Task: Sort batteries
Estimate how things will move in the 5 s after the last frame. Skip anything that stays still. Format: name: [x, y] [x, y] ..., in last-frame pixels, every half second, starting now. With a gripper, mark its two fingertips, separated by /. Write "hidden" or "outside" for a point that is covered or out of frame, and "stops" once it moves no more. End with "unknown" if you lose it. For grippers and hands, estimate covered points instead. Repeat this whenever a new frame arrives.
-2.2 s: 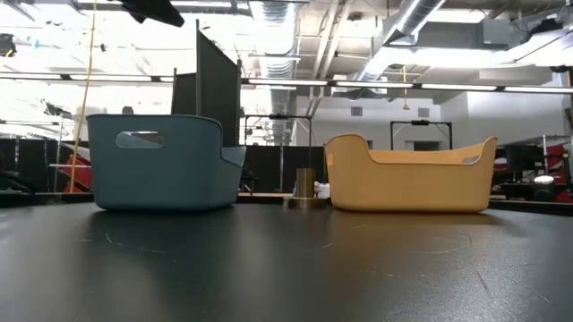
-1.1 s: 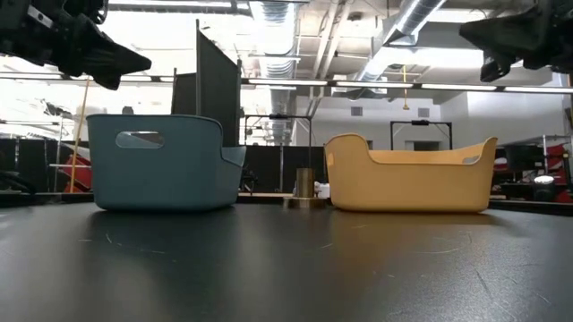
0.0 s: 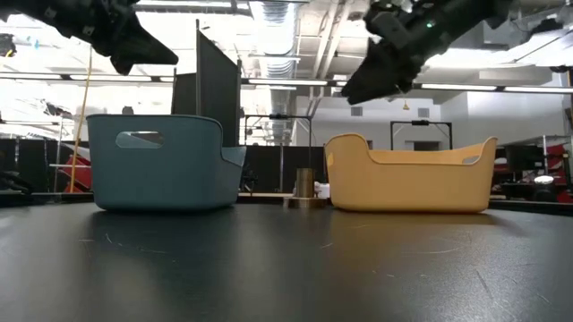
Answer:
yellow plastic bin: [410, 176] [410, 176] [410, 176] [385, 171] [379, 157] [381, 157] [381, 157] [381, 156] [377, 155] [373, 154] [368, 155]
left gripper: [177, 61]/[124, 74] [176, 65]/[124, 76] [176, 64]/[124, 76] [170, 72]/[120, 83] [167, 74]/[118, 86] [165, 73]/[118, 88] [163, 79]/[117, 91] [154, 103]/[119, 103] [152, 121]/[130, 115] [158, 128]/[140, 125] [178, 116]/[149, 133]
right gripper: [342, 93]/[350, 104] [336, 125]/[346, 131] [338, 146]/[352, 146] [323, 157]/[331, 153] [363, 141]/[367, 136] [423, 138]/[409, 137] [372, 113]/[362, 124] [367, 159]/[365, 143] [395, 153]/[388, 142] [401, 147]/[393, 139] [377, 140]/[371, 135]

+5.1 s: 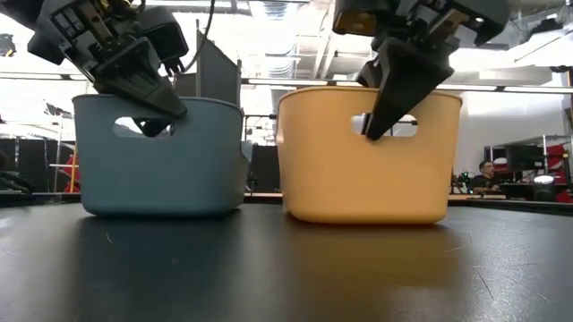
blue plastic bin: [161, 157] [173, 151] [177, 143] [180, 142] [183, 153] stops
left gripper: [184, 113]/[151, 135] [182, 100]/[159, 130] [194, 87]/[170, 118] [201, 86]/[173, 119] [208, 71]/[181, 115] [191, 61]/[163, 103] [170, 53]/[142, 90] [154, 54]/[125, 86] [148, 73]/[118, 100] [140, 73]/[112, 99] [134, 67]/[109, 97]
right gripper: [371, 139]/[365, 133] [348, 133]/[347, 129] [335, 123]/[341, 116] [327, 118]/[339, 112] [326, 117]/[338, 112] [349, 91]/[371, 94] [375, 61]/[408, 73] [408, 49]/[444, 72] [437, 77]/[465, 104] [445, 82]/[475, 110] [452, 81]/[480, 112]

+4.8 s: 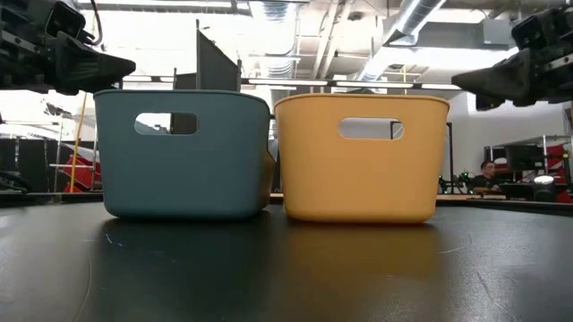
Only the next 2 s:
right gripper: [452, 80]/[480, 110] [452, 82]/[481, 115] [451, 83]/[482, 120] [450, 84]/[483, 125] [450, 84]/[483, 125]

